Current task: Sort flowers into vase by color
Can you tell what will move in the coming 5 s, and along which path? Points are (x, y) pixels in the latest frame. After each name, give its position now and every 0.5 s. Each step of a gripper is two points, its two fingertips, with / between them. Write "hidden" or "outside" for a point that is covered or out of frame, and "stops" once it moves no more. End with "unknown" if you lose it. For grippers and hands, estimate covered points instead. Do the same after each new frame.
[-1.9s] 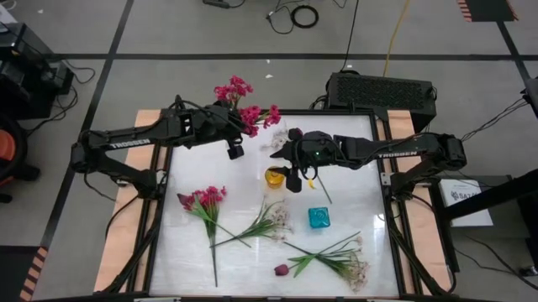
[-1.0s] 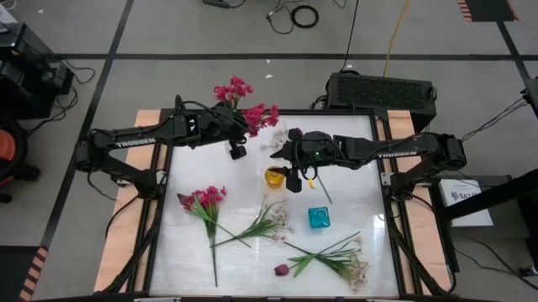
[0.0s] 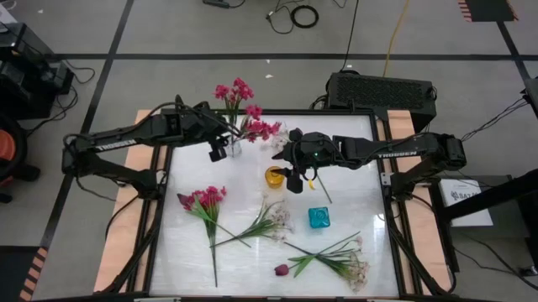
purple tulip: (208, 217) (208, 217) (208, 217) (208, 217) (208, 217) (208, 217) (208, 217) (208, 217) (209, 216) (210, 213) (217, 196)
robot's left gripper: (225, 123)/(229, 135) (215, 131)/(221, 143) (223, 139)/(228, 150) (222, 143)/(227, 154) (222, 143)/(227, 155) (215, 174)/(220, 184) (212, 200)/(214, 212) (226, 220)/(223, 232) (220, 221)/(219, 226) (215, 214)/(214, 215) (223, 196)/(223, 196)
robot's right gripper: (271, 170)/(272, 158) (265, 142)/(270, 131) (265, 132)/(268, 127) (261, 133)/(261, 133) (271, 130)/(278, 117) (290, 153)/(296, 137) (293, 159)/(299, 142) (292, 169)/(296, 152) (291, 170)/(296, 152) (290, 169)/(294, 151) (284, 184)/(283, 164)

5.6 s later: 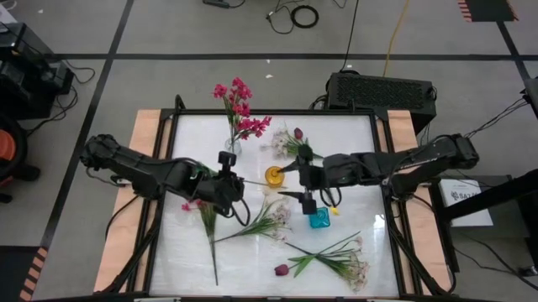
purple tulip: (224, 176) (226, 175) (227, 174) (226, 180) (229, 175) (243, 156) (262, 144) (257, 155) (244, 156) (240, 151) (243, 156)
robot's left gripper: (244, 178)/(244, 179) (245, 175)/(245, 176) (245, 175)/(245, 176) (246, 176)/(246, 181) (225, 168)/(230, 181) (213, 187)/(219, 201) (259, 195)/(261, 210) (276, 159)/(278, 176) (279, 156)/(280, 173) (279, 153)/(280, 166) (278, 161)/(279, 162)
robot's right gripper: (278, 193)/(277, 174) (275, 186)/(275, 175) (276, 180)/(276, 180) (278, 179)/(278, 179) (285, 176)/(285, 176) (304, 160)/(304, 160) (316, 159)/(316, 159) (310, 168)/(310, 168) (300, 169)/(300, 169) (298, 166)/(298, 166) (296, 168)/(296, 166)

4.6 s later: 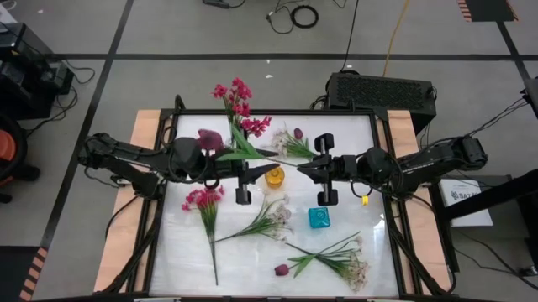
purple tulip: (240, 150) (244, 157) (252, 161) (273, 167) (287, 176) (297, 191) (303, 195) (303, 197) (305, 195) stops
robot's left gripper: (279, 155)/(280, 164) (277, 162)/(277, 163) (280, 168)/(280, 169) (294, 179)/(294, 179) (305, 192)/(305, 193) (313, 204)/(313, 204) (315, 206)/(315, 208) (311, 205)/(311, 213) (286, 200)/(286, 212) (234, 201)/(238, 212) (206, 208)/(215, 214)
robot's right gripper: (298, 166)/(298, 166) (295, 167)/(295, 162) (300, 166)/(300, 154) (300, 180)/(299, 166) (309, 190)/(308, 176) (323, 185)/(322, 171) (324, 185)/(323, 171) (324, 185)/(323, 171) (324, 186)/(323, 172) (322, 172)/(324, 159) (324, 165)/(326, 152)

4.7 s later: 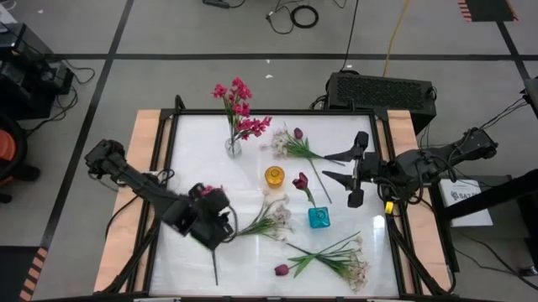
pink flower bunch: (208, 221) (208, 221) (209, 219) (212, 213) (209, 196) (205, 172) (201, 144) (211, 137) (228, 121) (239, 112) (241, 114)
robot's left gripper: (222, 202)/(229, 212) (202, 213)/(211, 217) (202, 222)/(212, 225) (210, 218)/(216, 220) (208, 201)/(209, 201) (207, 180)/(208, 180) (198, 141)/(199, 141) (214, 149)/(215, 149) (240, 145)/(240, 146) (260, 135)/(260, 136) (261, 139)/(261, 141)
robot's right gripper: (323, 171)/(324, 158) (323, 160)/(326, 146) (322, 153)/(325, 140) (322, 153)/(325, 141) (323, 139)/(328, 130) (322, 137)/(325, 130) (321, 136)/(324, 129) (320, 122)/(324, 116) (316, 132)/(318, 123) (281, 163)/(281, 153) (270, 169)/(270, 158)

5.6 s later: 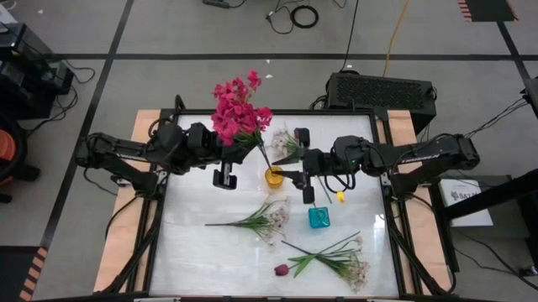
pink flower bunch: (243, 117) (239, 117) (241, 122) (242, 132) (231, 133) (225, 135) (210, 126) (198, 117) (189, 107) (194, 110) (198, 113)
robot's left gripper: (259, 138)/(259, 140) (256, 140)/(256, 141) (260, 143)/(260, 144) (278, 150)/(277, 163) (268, 143)/(267, 159) (265, 149)/(264, 155) (251, 149)/(251, 150) (218, 119)/(218, 120) (213, 116)/(213, 117) (217, 121)/(217, 121) (216, 120)/(217, 121)
robot's right gripper: (272, 171)/(272, 165) (270, 173)/(270, 164) (268, 168)/(268, 167) (272, 167)/(272, 167) (273, 169)/(273, 169) (275, 169)/(275, 169) (274, 174)/(274, 164) (273, 175)/(273, 159) (276, 184)/(275, 167) stops

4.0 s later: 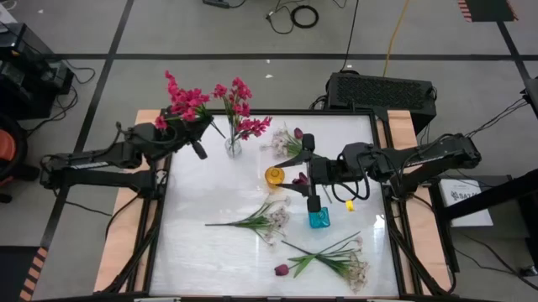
pink flower bunch: (189, 107) (194, 110) (198, 113) (202, 115) (206, 122) (206, 125) stops
robot's left gripper: (213, 116)/(213, 117) (217, 121)/(217, 121) (216, 120)/(217, 121) (221, 122)/(222, 123) (219, 122)/(224, 127) (211, 131)/(221, 141) (212, 157)/(216, 168) (219, 186)/(217, 201) (230, 205)/(227, 222) (235, 210)/(234, 226) (239, 211)/(239, 227)
robot's right gripper: (276, 184)/(275, 167) (276, 184)/(275, 168) (276, 184)/(275, 168) (276, 184)/(275, 168) (276, 184)/(275, 168) (276, 185)/(275, 169) (280, 184)/(279, 167) (311, 173)/(310, 157) (327, 146)/(333, 134) (324, 159)/(329, 149) (318, 162)/(323, 152)

